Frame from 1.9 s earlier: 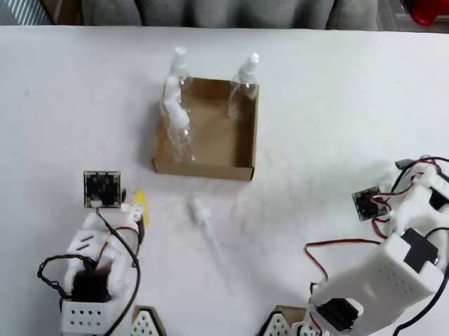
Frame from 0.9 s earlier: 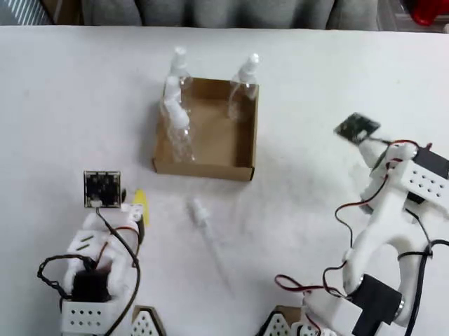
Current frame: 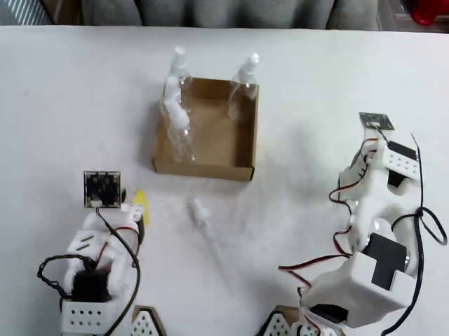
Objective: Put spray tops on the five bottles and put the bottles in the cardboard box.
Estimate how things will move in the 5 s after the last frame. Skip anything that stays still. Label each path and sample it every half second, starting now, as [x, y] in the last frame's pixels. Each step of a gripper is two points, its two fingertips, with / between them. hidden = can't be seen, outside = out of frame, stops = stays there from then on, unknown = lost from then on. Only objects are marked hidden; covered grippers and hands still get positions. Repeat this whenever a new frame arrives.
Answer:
left gripper: [125, 189]/[139, 189] [125, 189]/[139, 189] [125, 189]/[139, 189] [125, 189]/[139, 189] [125, 189]/[139, 189] [125, 189]/[139, 189] [125, 189]/[139, 189] [125, 189]/[139, 189] [137, 195]/[152, 196] [153, 203]/[167, 205] [168, 211]/[183, 213]
right gripper: [350, 195]/[380, 200] [349, 196]/[377, 202] [349, 189]/[377, 196] [340, 190]/[368, 188] [351, 186]/[380, 189] [350, 192]/[379, 197] [351, 195]/[376, 200] [351, 192]/[376, 197] [341, 195]/[366, 199] [328, 199]/[353, 202] [314, 204]/[340, 204]

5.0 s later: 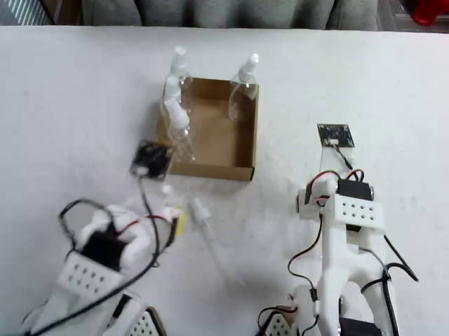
clear plastic bottle: hidden hidden hidden hidden hidden hidden hidden [276, 166] [236, 161] [196, 156] [188, 173]
left gripper: [168, 211]/[183, 213] [182, 211]/[201, 211] [189, 212]/[219, 209] [189, 213]/[224, 209] [190, 211]/[213, 207] [185, 203]/[202, 200] [169, 192]/[182, 188] [135, 175]/[147, 169] [112, 161]/[125, 154] [89, 147]/[102, 140] [60, 128]/[81, 119]
right gripper: [314, 204]/[340, 204] [314, 205]/[340, 206] [314, 206]/[339, 207] [314, 206]/[339, 207] [313, 203]/[339, 204] [312, 197]/[338, 197] [297, 186]/[325, 184] [260, 169]/[292, 160] [217, 165]/[252, 147] [175, 160]/[212, 134] [166, 179]/[200, 152]

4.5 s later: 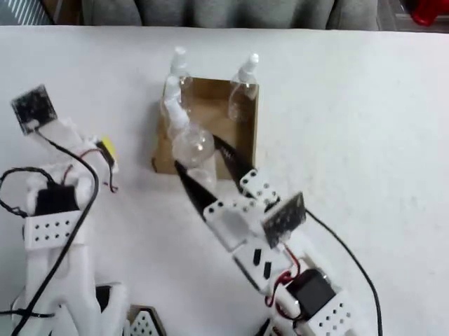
white spray top with tube: hidden hidden [51, 121] [74, 115] [95, 112] [88, 117] [81, 122] [93, 139] [125, 153] [151, 171] [160, 177]
clear plastic bottle: [196, 156] [188, 173] [179, 189] [173, 199] [170, 202] [170, 202] [170, 202] [170, 202] [170, 202] [171, 203] [174, 201]
left gripper: [89, 147]/[102, 140] [60, 128]/[81, 119] [31, 110]/[60, 99] [42, 97]/[76, 85] [63, 94]/[97, 82] [56, 101]/[90, 88] [48, 107]/[83, 94] [61, 124]/[94, 111] [96, 139]/[127, 130] [128, 143]/[171, 147] [114, 153]/[153, 157]
right gripper: [175, 160]/[212, 134] [166, 179]/[200, 152] [158, 198]/[188, 169] [151, 210]/[180, 180] [148, 215]/[175, 183] [148, 215]/[175, 183] [148, 215]/[175, 183] [148, 215]/[175, 183] [148, 215]/[175, 183] [149, 216]/[176, 183] [152, 210]/[180, 179]

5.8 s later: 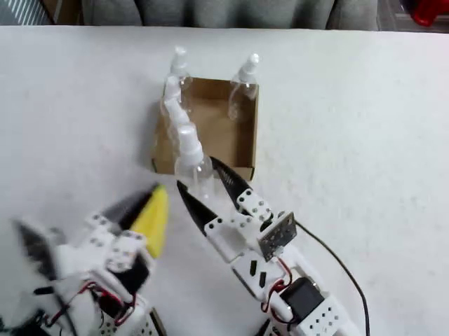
white spray top with tube: [191, 149] [203, 140] [218, 134] [208, 135] [204, 140] [210, 148] [217, 156] [226, 153] [242, 137] [257, 120] [256, 111]
clear plastic bottle: [196, 176] [202, 170] [216, 163] [206, 167] [201, 170] [201, 168] [201, 167] [207, 162] [225, 148] [241, 133] [244, 128]
left gripper: [156, 186]/[163, 185] [201, 210]/[208, 215] [210, 205]/[213, 209] [212, 213]/[216, 218] [210, 215]/[215, 221] [204, 206]/[209, 212] [198, 197]/[202, 204] [191, 191]/[196, 194] [161, 182]/[166, 182] [138, 188]/[145, 189] [136, 197]/[143, 198]
right gripper: [177, 181]/[210, 156] [184, 171]/[220, 150] [200, 166]/[234, 156] [190, 169]/[224, 157] [185, 171]/[219, 158] [187, 173]/[222, 160] [189, 175]/[225, 161] [196, 168]/[232, 156] [214, 149]/[248, 142] [230, 130]/[264, 126] [232, 123]/[264, 120]

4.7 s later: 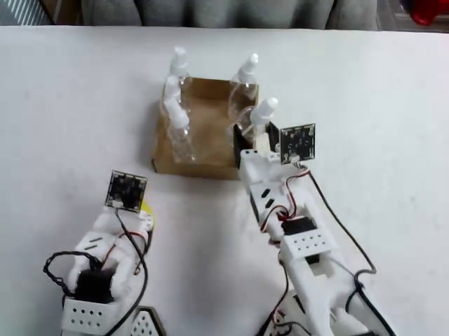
white spray top with tube: [262, 114] [252, 109] [246, 107] [242, 105] [241, 103] stops
right gripper: [235, 124]/[269, 120] [230, 122]/[261, 119] [227, 124]/[257, 120] stops

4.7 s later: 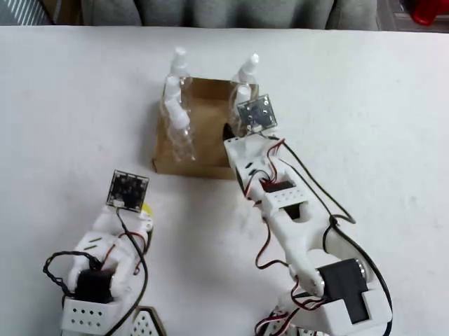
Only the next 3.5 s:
left gripper: [136, 198]/[143, 200] [136, 198]/[143, 200] [136, 198]/[143, 200] [137, 199]/[144, 201] [138, 201]/[145, 203] [138, 206]/[146, 208] [137, 215]/[145, 217] [136, 224]/[144, 226]
right gripper: [226, 123]/[254, 117] [225, 123]/[258, 116] [225, 124]/[262, 116] [232, 133]/[268, 124] [244, 148]/[274, 137] [256, 168]/[282, 157] [269, 195]/[291, 187] [281, 223]/[300, 216]

